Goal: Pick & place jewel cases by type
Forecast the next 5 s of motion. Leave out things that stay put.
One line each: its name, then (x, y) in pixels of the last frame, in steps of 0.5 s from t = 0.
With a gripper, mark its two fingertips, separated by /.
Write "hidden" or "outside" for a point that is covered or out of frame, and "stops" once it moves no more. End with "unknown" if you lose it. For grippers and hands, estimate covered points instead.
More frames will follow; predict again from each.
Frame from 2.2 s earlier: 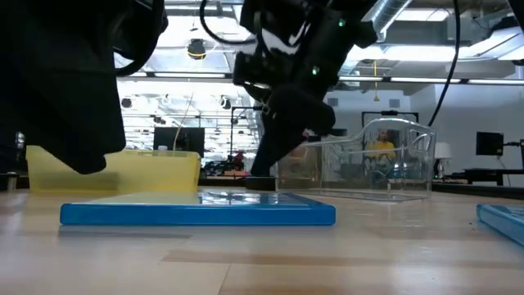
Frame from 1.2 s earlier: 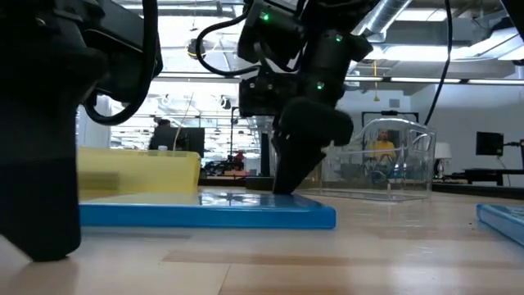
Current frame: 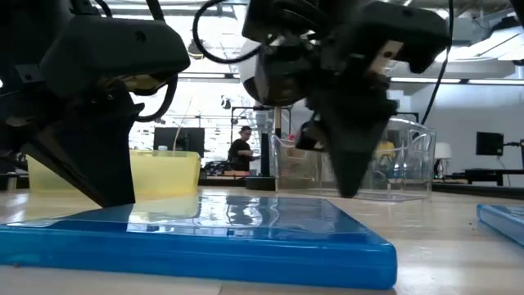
blue plastic disc case: (184, 232) (184, 232) (184, 232) (184, 232) (184, 232) (184, 232) (166, 231) (176, 220) (231, 197) (191, 198) (139, 199)
robot's left gripper: (114, 219)/(114, 219) (106, 221)/(106, 221) (102, 224)/(102, 224) (30, 194)/(44, 189) (92, 209)/(149, 177) (92, 225)/(150, 193) (124, 219)/(178, 187) (144, 192)/(198, 154) (192, 175)/(229, 154) (311, 71)/(345, 14) (265, 117)/(304, 71)
robot's right gripper: (360, 193)/(359, 194) (450, 141)/(449, 142) (400, 170)/(400, 170) (387, 233)/(387, 233) (382, 231)/(382, 231) (351, 233)/(351, 233) (315, 217)/(315, 217) (302, 213)/(302, 213) (287, 203)/(287, 203) (272, 187)/(272, 187) (284, 198)/(284, 198)

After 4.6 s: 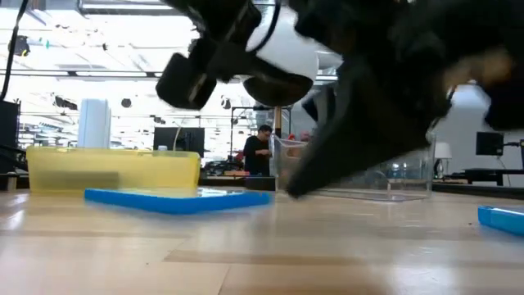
blue plastic disc case: (178, 199) (129, 199) (129, 199) (128, 199) (124, 207) (114, 209) (106, 210) (106, 210) (106, 210) (119, 208) (134, 204)
robot's left gripper: (305, 77)/(340, 22) (210, 150)/(251, 113) (103, 170)/(134, 167) (93, 203)/(115, 213) (102, 217)/(109, 217) (95, 159)/(96, 159) outside outside (24, 231)/(24, 231) (68, 216)/(68, 216) (89, 210)/(89, 210)
robot's right gripper: (273, 188)/(273, 188) (279, 196)/(279, 196) (278, 205)/(278, 205) (268, 199)/(268, 199) (281, 199)/(281, 199) (307, 214)/(307, 214) (283, 204)/(283, 204) (268, 196)/(268, 196) (259, 214)/(259, 214) (244, 207)/(244, 207) (241, 202)/(250, 212)

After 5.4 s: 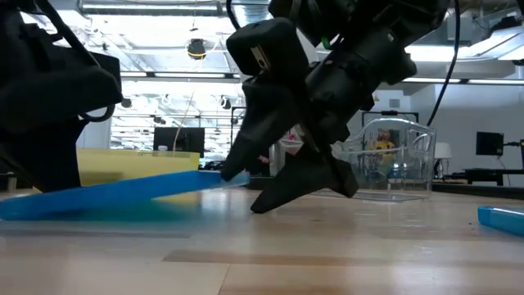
blue plastic disc case: (128, 193) (161, 152) (169, 153) (206, 128) (262, 69) (304, 4) (288, 2) (271, 1) (291, 8) (312, 16) (322, 47)
robot's left gripper: (91, 208)/(91, 208) (125, 203)/(125, 203) (107, 205)/(107, 205) (97, 201)/(97, 201) (85, 191)/(85, 191) (84, 193)/(84, 193) (79, 196)/(79, 196) (82, 194)/(82, 195) (85, 193)/(85, 193) (95, 188)/(95, 188) (113, 175)/(113, 175)
robot's right gripper: (219, 179)/(248, 211) (144, 130)/(168, 174) (168, 162)/(180, 180) (182, 144)/(182, 145) (258, 60)/(258, 60) outside outside outside outside (346, 5)/(346, 5) (323, 70)/(323, 70)

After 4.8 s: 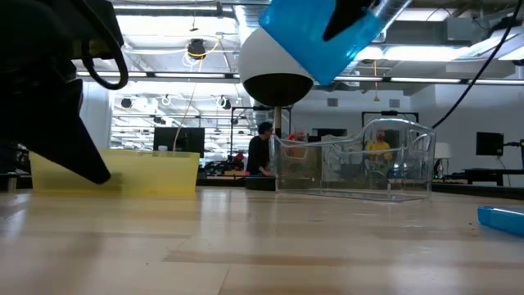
blue plastic disc case: (324, 20) (325, 75) (334, 100) (335, 119) (335, 138) (335, 144) (336, 146) (339, 147) (352, 165) stops
robot's left gripper: (106, 180)/(106, 180) (122, 169)/(122, 169) (141, 168)/(141, 168) (149, 176)/(149, 176) (147, 179)/(147, 179) (148, 179)/(148, 179) (148, 179)/(148, 179) (148, 179)/(148, 179) (149, 179)/(149, 179) (177, 168)/(177, 168) (222, 152)/(223, 151)
robot's right gripper: (323, 42)/(323, 42) (324, 104)/(324, 104) (334, 126)/(335, 126) (331, 131)/(334, 129) (331, 137)/(335, 133) (329, 145)/(337, 140) (337, 145)/(344, 143) (353, 128)/(358, 136) (353, 95)/(355, 111) outside/(374, 25) outside

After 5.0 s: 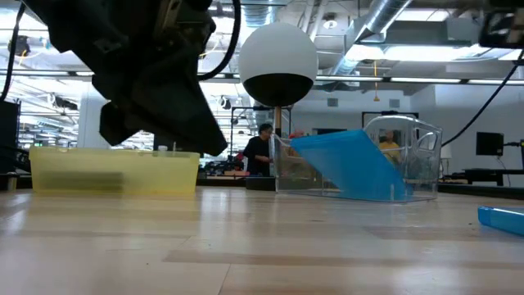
blue plastic disc case: (514, 222) (514, 222) (514, 222) (512, 223) (488, 232) (411, 227) (389, 225) (384, 224) stops
robot's left gripper: (222, 152)/(223, 151) (226, 147)/(230, 142) (242, 134)/(246, 129) (238, 140)/(242, 134) (218, 159)/(221, 155) (232, 169)/(236, 165) (264, 166)/(268, 162) (248, 178)/(248, 178) (256, 216)/(256, 216) stops
robot's right gripper: outside outside outside outside outside (520, 233)/(520, 233) (497, 229)/(497, 229) (489, 227)/(489, 227) (501, 227)/(501, 227) outside outside

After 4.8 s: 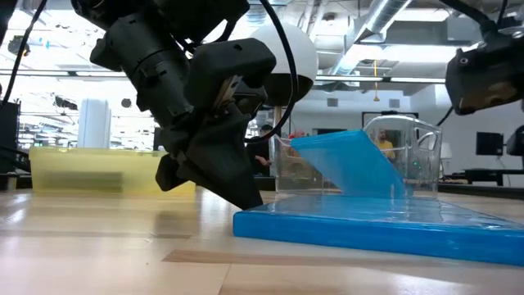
blue plastic disc case: (382, 224) (382, 224) (347, 206) (328, 189) (323, 179) (307, 164) (276, 143) (263, 104) (255, 59) (247, 25) (216, 47)
robot's left gripper: (258, 212)/(258, 212) (251, 216)/(257, 210) (252, 219)/(276, 190) (295, 205)/(320, 166) (306, 188)/(318, 169) (302, 173)/(303, 172) (271, 135)/(271, 134) (242, 28)/(241, 27) (238, 20)/(238, 20) (241, 20)/(241, 19) (219, 48)/(219, 47)
robot's right gripper: outside (467, 236)/(467, 236) (427, 225)/(427, 225) (397, 219)/(397, 219) (405, 221)/(405, 221) (501, 225)/(501, 225) outside outside (503, 166)/(503, 166) (504, 166)/(504, 166) (515, 169)/(515, 169)

